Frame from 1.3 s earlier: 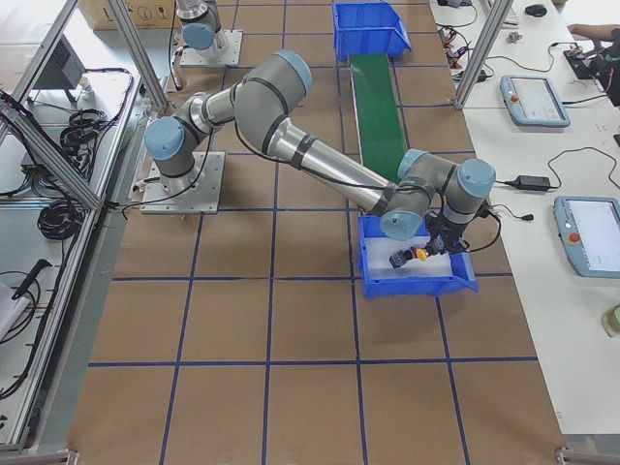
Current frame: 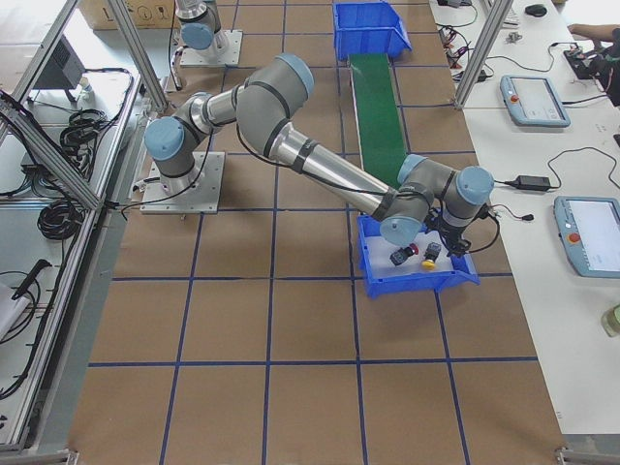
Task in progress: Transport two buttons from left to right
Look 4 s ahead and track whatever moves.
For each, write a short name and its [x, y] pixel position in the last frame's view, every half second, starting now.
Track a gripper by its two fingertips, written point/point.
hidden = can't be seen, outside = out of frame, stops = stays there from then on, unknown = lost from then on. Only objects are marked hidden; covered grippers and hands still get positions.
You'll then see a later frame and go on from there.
robot's right gripper: [431, 233]/[450, 254] [433, 227]/[454, 249] [435, 203]/[458, 225] [435, 133]/[453, 154] [408, 87]/[419, 109] [363, 68]/[370, 90] [333, 69]/[337, 91] [330, 74]/[334, 94] [326, 69]/[330, 89]

